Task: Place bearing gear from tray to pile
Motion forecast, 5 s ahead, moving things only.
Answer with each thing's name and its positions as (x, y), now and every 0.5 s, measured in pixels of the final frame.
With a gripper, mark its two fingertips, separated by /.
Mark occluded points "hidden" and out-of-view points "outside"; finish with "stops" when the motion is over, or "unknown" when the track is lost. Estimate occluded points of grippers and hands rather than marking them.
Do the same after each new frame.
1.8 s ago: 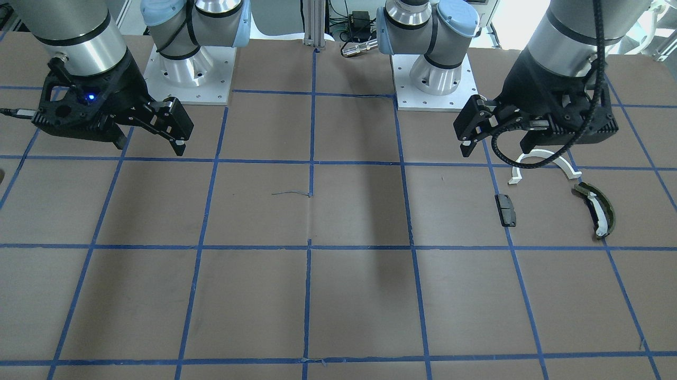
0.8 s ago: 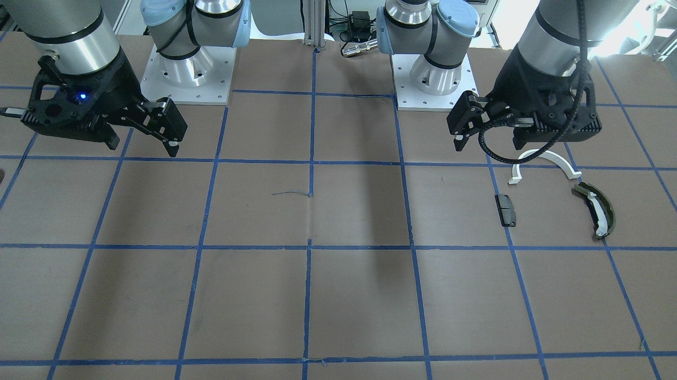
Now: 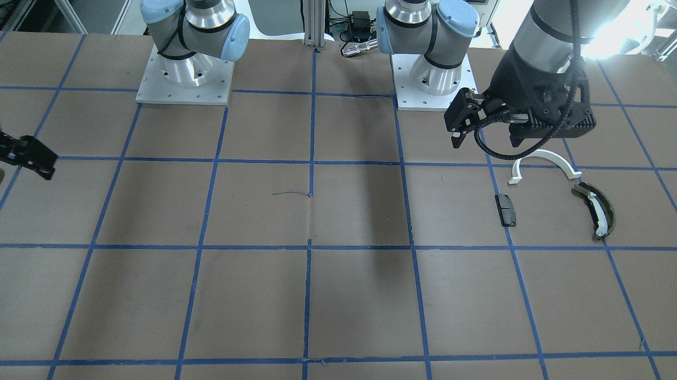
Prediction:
robot's right gripper: (52, 175)/outside outside outside outside outside outside outside outside outside outside outside

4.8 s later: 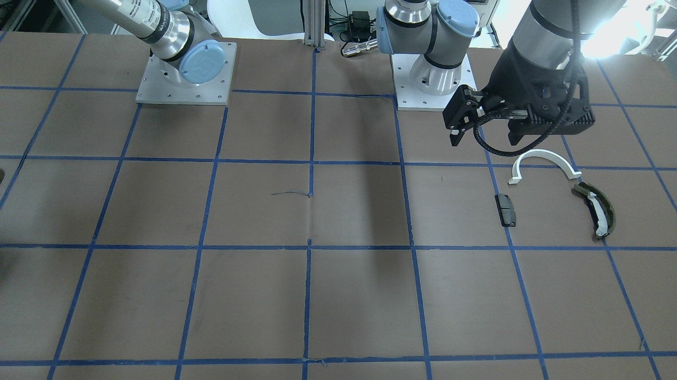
small black bearing gear: hidden hidden hidden (125, 229) (241, 250) (310, 255) (321, 254) (313, 257) (313, 257) hidden hidden
robot's left gripper: (508, 141)/(454, 142) (508, 141)/(454, 142) (507, 141)/(454, 142) (507, 141)/(454, 142) (507, 141)/(453, 142) (507, 141)/(454, 142) (507, 141)/(454, 142) (507, 141)/(454, 142) (491, 173)/(439, 175) (414, 222)/(370, 223) (366, 237)/(327, 239)
robot's right gripper: outside outside outside (128, 226)/(123, 222) (251, 254)/(246, 250) (301, 258)/(296, 254) (307, 256)/(293, 246) (260, 258)/(224, 238) (125, 246)/(80, 229) outside outside

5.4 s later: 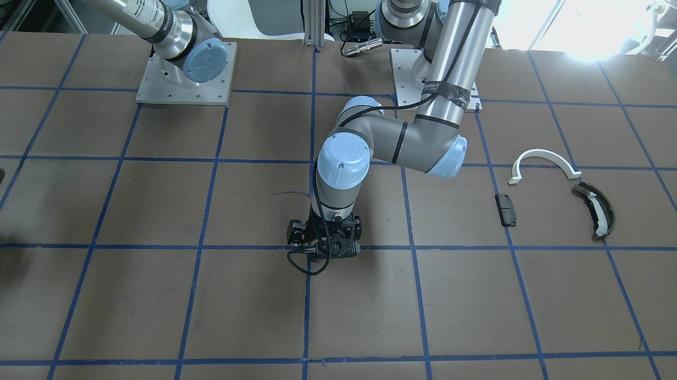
small black bearing gear: hidden hidden hidden hidden hidden hidden hidden (123, 223) (163, 228) (237, 239) (308, 249)
robot's left gripper: (341, 247)/(303, 249) (324, 257)/(290, 261) (323, 257)/(293, 260) (321, 256)/(305, 257) (319, 256)/(307, 256) (357, 255)/(345, 255) (451, 243)/(438, 243) (530, 218)/(518, 217) (554, 198)/(543, 198) (560, 198)/(543, 197) (574, 227)/(541, 222)
robot's right gripper: outside outside outside outside outside outside outside (68, 220)/(59, 216) (191, 230)/(182, 225) (291, 243)/(284, 237) (310, 252)/(300, 243)

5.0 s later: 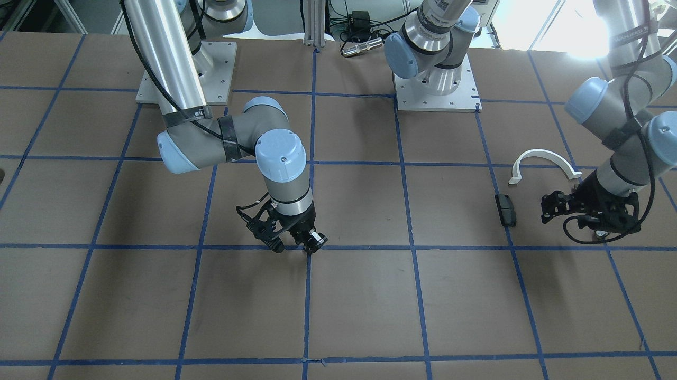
robot's left gripper: (575, 225)/(543, 221) (522, 234)/(483, 228) (437, 233)/(397, 231) (370, 236)/(331, 236) (333, 241)/(295, 243) (328, 241)/(293, 244) (325, 243)/(295, 245) (321, 248)/(295, 250) (316, 249)/(300, 250) (314, 249)/(304, 249) (360, 249)/(350, 249)
robot's right gripper: (311, 251)/(301, 243) (280, 247)/(247, 229) (184, 203)/(138, 190) (174, 133)/(125, 122) (179, 131)/(124, 124) (186, 133)/(132, 129) stops

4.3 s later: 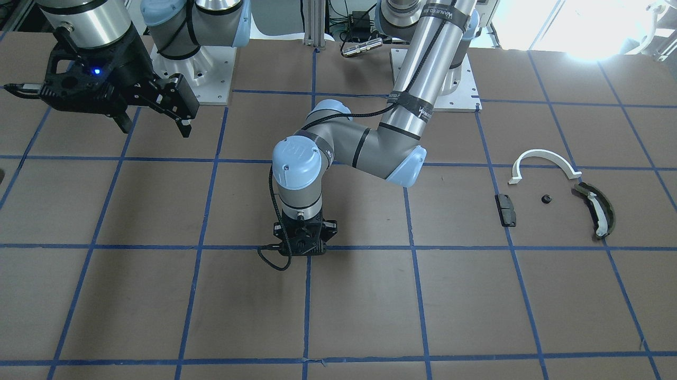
robot's left gripper: (313, 249)/(303, 249) (328, 250)/(318, 250) (420, 243)/(409, 243) (514, 217)/(504, 217) (551, 192)/(542, 192) (548, 190)/(540, 190) (544, 197)/(536, 197) (548, 203)/(538, 203) (563, 205)/(542, 205) (581, 197)/(540, 198) (542, 164)/(494, 171)

